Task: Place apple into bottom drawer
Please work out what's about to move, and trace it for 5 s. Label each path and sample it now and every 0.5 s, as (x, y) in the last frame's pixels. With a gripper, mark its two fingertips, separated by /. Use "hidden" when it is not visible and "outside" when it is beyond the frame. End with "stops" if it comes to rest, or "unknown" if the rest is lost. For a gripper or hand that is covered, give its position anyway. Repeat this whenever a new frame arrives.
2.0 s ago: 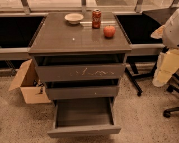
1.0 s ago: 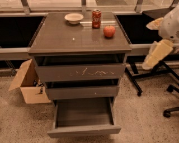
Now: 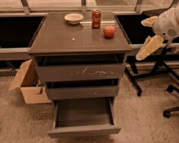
red apple: (109, 32) (109, 32) (109, 32) (109, 32) (109, 32) (109, 32) (109, 32) (109, 32) (109, 32) (108, 32) (105, 32)
robot gripper: (138, 58)/(142, 23) (130, 54)/(136, 24) (121, 51)/(130, 26) (115, 48)/(125, 26) (112, 45)/(123, 26) (109, 42)/(121, 26) (106, 41)/(120, 27) (104, 41)/(119, 27) (104, 40)/(117, 27) (103, 38)/(114, 27) (103, 38)/(110, 29)

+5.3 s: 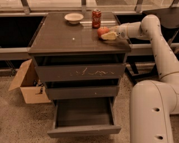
red apple: (103, 33) (99, 31) (97, 32) (95, 36) (93, 39) (90, 46) (84, 58) (83, 61) (81, 74) (83, 82) (86, 87)
robot gripper: (102, 37)/(107, 29) (100, 36)/(104, 27) (98, 37)/(102, 27) (97, 41)/(99, 31) (95, 45)/(97, 34) (92, 52)/(93, 39) (87, 64)/(87, 51) (86, 67)/(86, 54) (84, 80)/(84, 67) (86, 89)/(87, 75) (89, 94)/(89, 80)

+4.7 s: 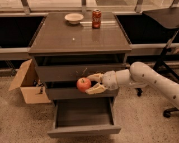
red apple: (84, 85) (89, 90) (98, 97) (102, 102) (104, 104) (102, 106) (99, 109) (97, 110) (95, 111) (94, 112) (94, 113)
robot gripper: (87, 92)/(88, 78) (92, 96)/(92, 83) (101, 104)/(102, 90) (105, 108)/(105, 96) (107, 109)/(107, 98) (104, 110)/(105, 100) (101, 113)/(102, 103) (98, 114)/(99, 105) (96, 114)/(98, 106) (95, 116)/(97, 108) (95, 116)/(97, 109)

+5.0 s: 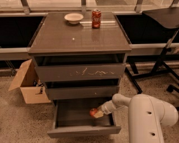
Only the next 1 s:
red apple: (94, 113) (95, 114) (97, 119)

